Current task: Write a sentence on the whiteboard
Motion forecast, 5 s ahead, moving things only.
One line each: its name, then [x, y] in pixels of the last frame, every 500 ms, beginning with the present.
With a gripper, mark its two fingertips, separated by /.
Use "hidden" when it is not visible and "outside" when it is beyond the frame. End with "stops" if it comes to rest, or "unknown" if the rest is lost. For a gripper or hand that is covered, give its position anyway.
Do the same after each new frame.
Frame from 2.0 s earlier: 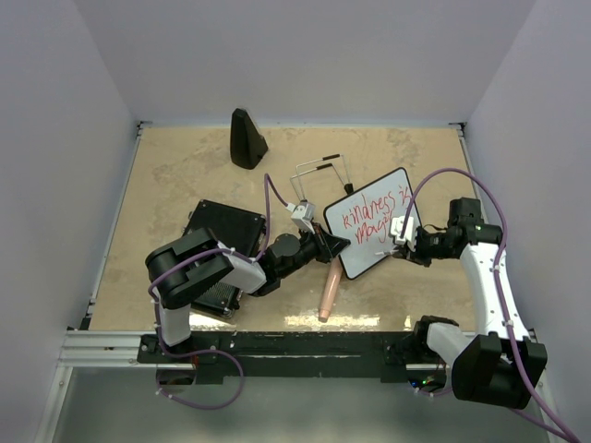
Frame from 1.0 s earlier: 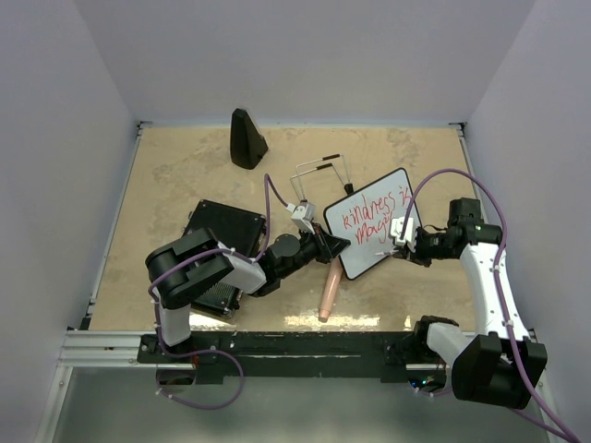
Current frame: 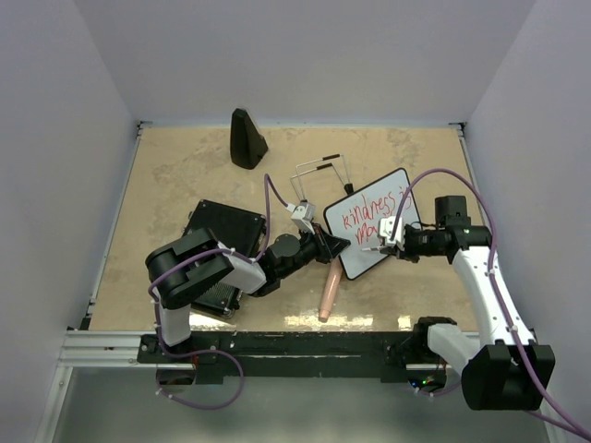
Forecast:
robot's right gripper: [381, 249]/[381, 246] [378, 253]/[379, 250] [377, 252]/[377, 249] [379, 262]/[378, 259] [377, 255]/[378, 252] [377, 250]/[378, 247] [381, 248]/[382, 246] [383, 250]/[383, 248] [383, 254]/[384, 251] [382, 257]/[382, 255] [380, 260]/[380, 257]

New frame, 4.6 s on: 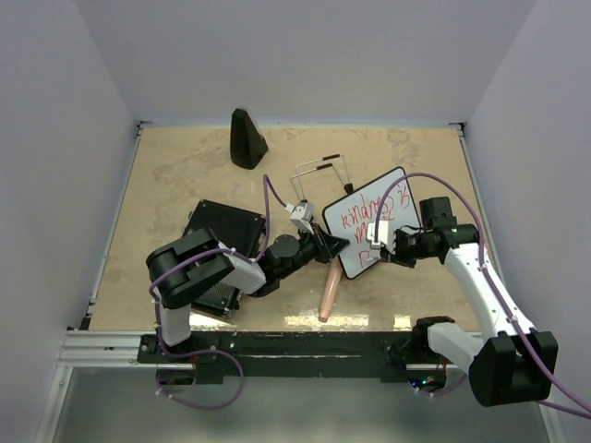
red marker pen: [384, 258] [382, 260] [381, 258] [386, 253] [387, 251] [388, 254] [389, 257] [389, 252] [391, 252] [392, 252] [392, 247]
robot's right gripper: [381, 258]/[382, 255] [379, 260]/[379, 258] [378, 260]/[378, 257] [386, 252]/[386, 249] [385, 250]/[386, 247] [385, 253]/[386, 250] [387, 259]/[387, 256] [385, 253]/[386, 250] [387, 249]/[388, 247] [387, 251]/[388, 249] [390, 246]/[391, 244]

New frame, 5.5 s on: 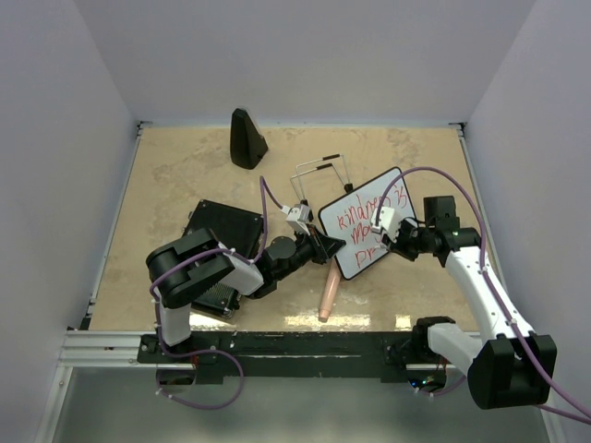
red marker pen: [392, 246] [392, 251] [393, 247] [409, 245] [405, 245] stops
robot's right gripper: [387, 247]/[388, 245] [389, 252]/[390, 249] [392, 248]/[393, 246] [408, 245]/[409, 242] [401, 245]/[402, 242] [400, 243]/[401, 240] [398, 244]/[399, 242] [396, 246]/[397, 243] [397, 249]/[398, 247] [398, 246]/[399, 244] [398, 244]/[399, 241]

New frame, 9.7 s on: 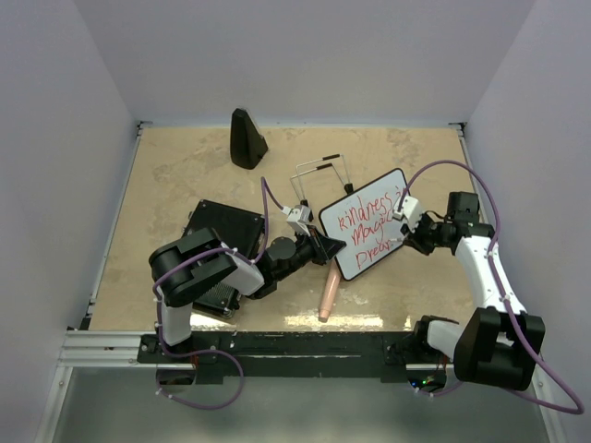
red marker pen: [406, 241] [409, 244] [409, 241] [410, 239] [409, 242] [395, 252] [383, 259] [381, 260] [380, 261] [379, 261] [382, 255]
robot's right gripper: [404, 241]/[405, 238] [405, 245]/[406, 242] [405, 237]/[406, 235] [407, 237]/[408, 235] [408, 242]/[409, 240] [401, 248]/[402, 245] [379, 261]/[379, 258] [373, 260]/[373, 257] [375, 261]/[375, 258] [377, 261]/[377, 258] [379, 254]/[379, 252]

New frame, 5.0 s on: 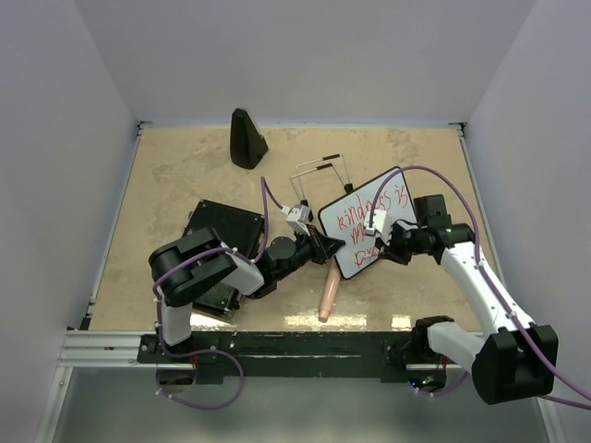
red marker pen: [382, 255] [390, 237] [417, 234] [421, 238] [420, 239] [418, 243] stops
robot's right gripper: [379, 254]/[380, 251] [388, 236]/[389, 233] [422, 233]/[423, 231] [416, 237]/[418, 235] [421, 239]/[422, 237] [417, 243]/[418, 240] stops

